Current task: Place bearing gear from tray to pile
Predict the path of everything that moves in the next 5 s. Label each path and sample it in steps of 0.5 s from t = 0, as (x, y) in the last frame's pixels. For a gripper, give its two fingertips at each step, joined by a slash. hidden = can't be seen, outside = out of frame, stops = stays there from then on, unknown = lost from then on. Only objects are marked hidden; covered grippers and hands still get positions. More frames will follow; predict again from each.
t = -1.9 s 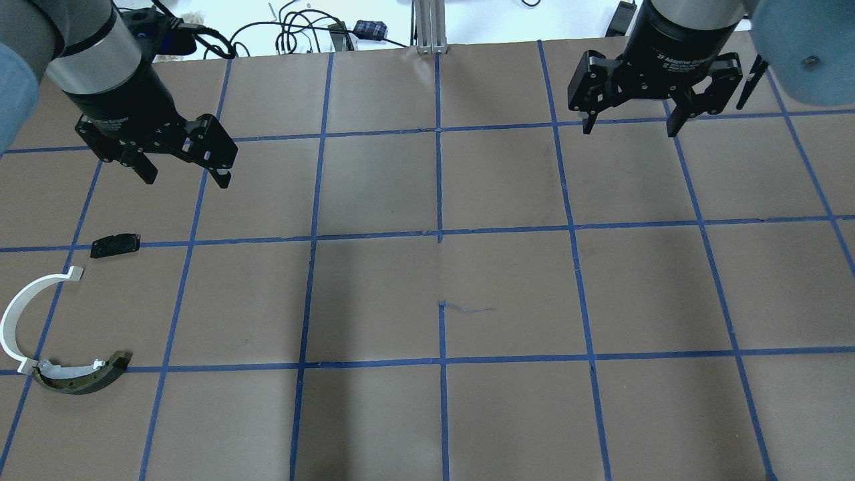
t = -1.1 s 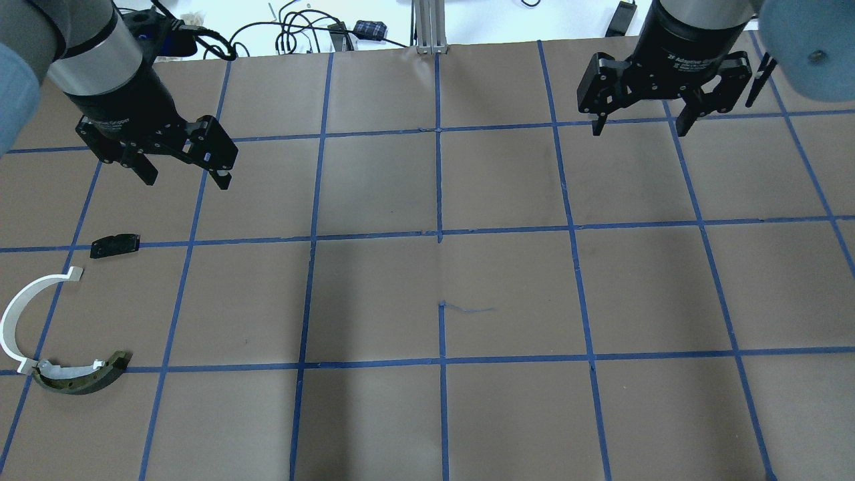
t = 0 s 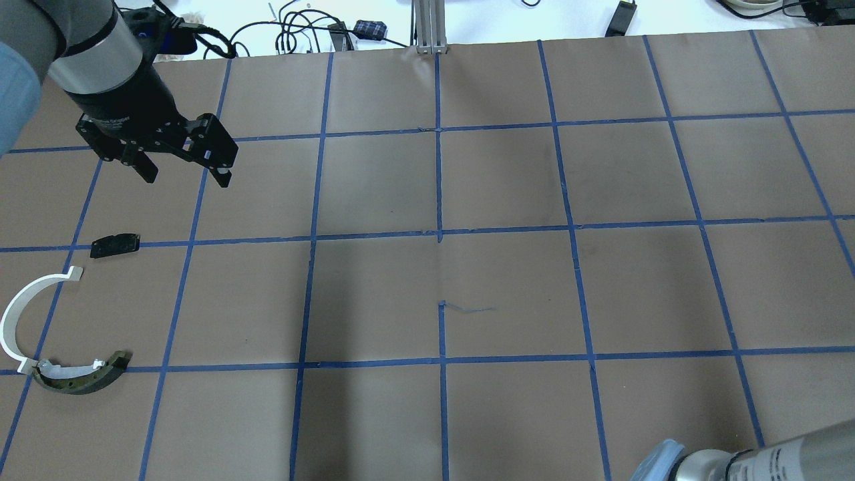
robot's right gripper: outside outside outside outside outside outside outside outside outside outside (804, 159)/(817, 154)

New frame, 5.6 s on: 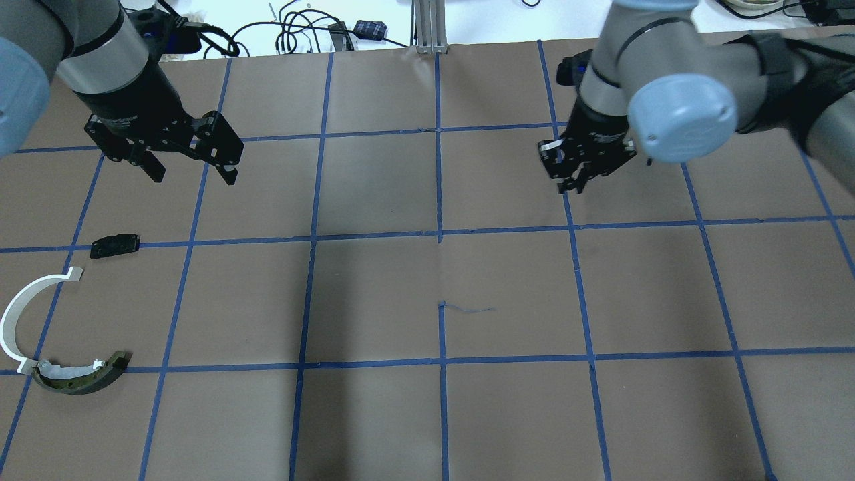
small black bearing gear: (570, 187) (512, 216) (454, 245) (442, 251) (442, 251) (442, 251) (442, 251) (442, 251) (442, 251) (442, 251) (423, 234)
robot's left gripper: (170, 186)/(235, 186) (172, 186)/(236, 186) (153, 188)/(216, 185) (229, 185)/(285, 186) (342, 194)/(392, 202) (398, 215)/(444, 225) (422, 234)/(466, 246) (425, 242)/(466, 253) (429, 247)/(461, 256) (439, 253)/(450, 256) (417, 233)/(429, 236)
robot's right gripper: (528, 205)/(542, 205) (447, 256)/(459, 256) (455, 234)/(493, 232) (613, 178)/(666, 168) (820, 175)/outside outside outside outside outside outside outside

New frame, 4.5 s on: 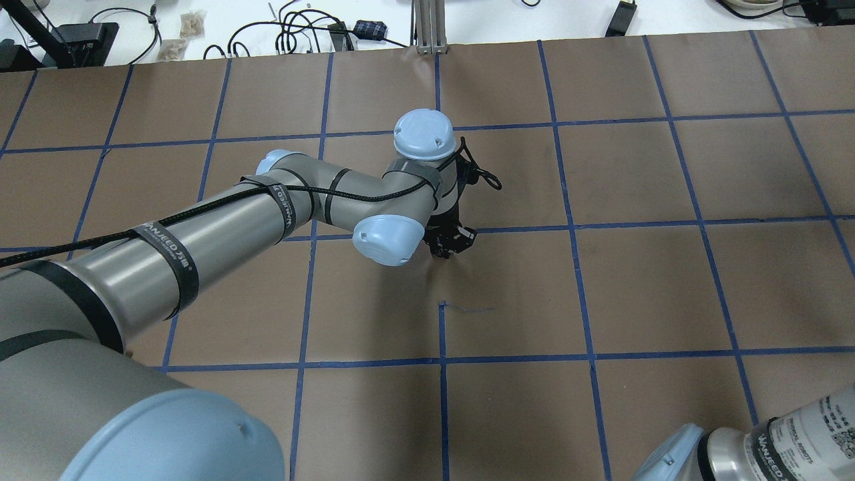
small black bearing gear: (442, 251) (418, 232) (326, 201) (168, 212) (113, 254) (65, 294) (78, 299) (84, 297) stops
small black bearing gear: hidden hidden hidden (629, 147) (534, 188) (440, 231) (405, 269) (392, 267) stops
robot's left gripper: (439, 253)/(450, 256) (413, 230)/(425, 233) (279, 203)/(291, 205) (166, 222)/(178, 224) (74, 275)/(86, 276) (69, 308)/(79, 308) (82, 311)/(92, 311) (83, 307)/(102, 306) (105, 260)/(147, 264) (226, 217)/(270, 225) (333, 226)/(373, 246)
robot's right gripper: outside outside outside (635, 146)/(655, 142) (472, 198)/(488, 196) (442, 235)/(455, 231) (428, 230)/(469, 213) (480, 151)/(537, 134) (563, 118)/(629, 107) (586, 128)/(658, 117) (591, 138)/(663, 126)

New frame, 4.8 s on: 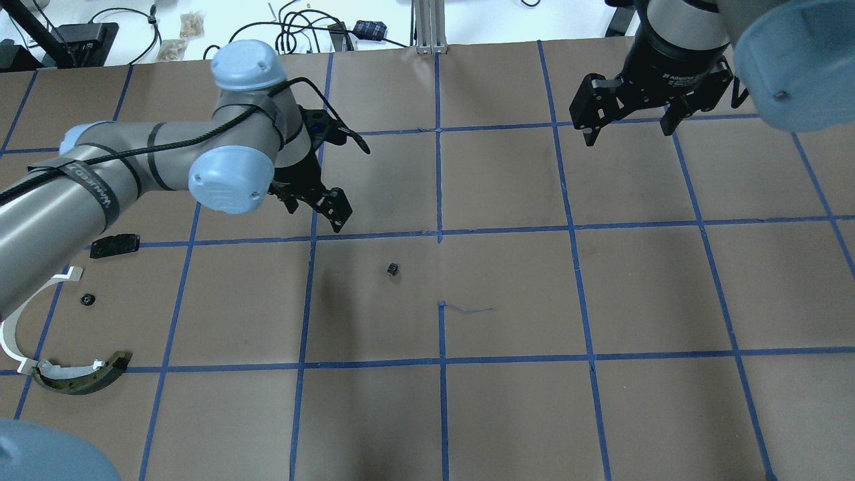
small black bearing gear: (393, 269) (393, 269) (393, 268) (391, 265) (390, 261) (383, 255) (273, 203) (159, 231) (83, 263) (89, 285) (92, 291)
robot's left gripper: (299, 217)/(341, 233) (360, 244)/(400, 266) (372, 259)/(410, 280) (377, 267)/(411, 287) (387, 275)/(402, 283) (385, 258)/(390, 261) (274, 209)/(281, 210) (140, 224)/(147, 224) (92, 281)/(98, 281) (96, 297)/(102, 297) (96, 307)/(102, 307)
robot's right gripper: (592, 140)/(664, 129) (587, 128)/(659, 119) (584, 125)/(656, 121) (583, 134)/(653, 131) (582, 132)/(653, 128) stops

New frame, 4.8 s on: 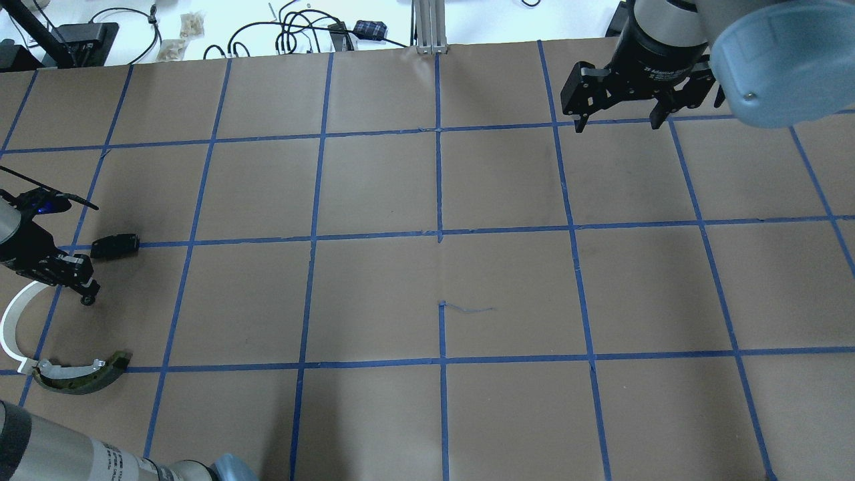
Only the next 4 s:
robot's left gripper: (96, 303)/(102, 303) (93, 311)/(104, 310) (65, 300)/(103, 296) (62, 207)/(111, 212) (103, 169)/(164, 175) (159, 170)/(225, 171) (205, 170)/(267, 168) (196, 177)/(259, 176) (190, 181)/(253, 179)

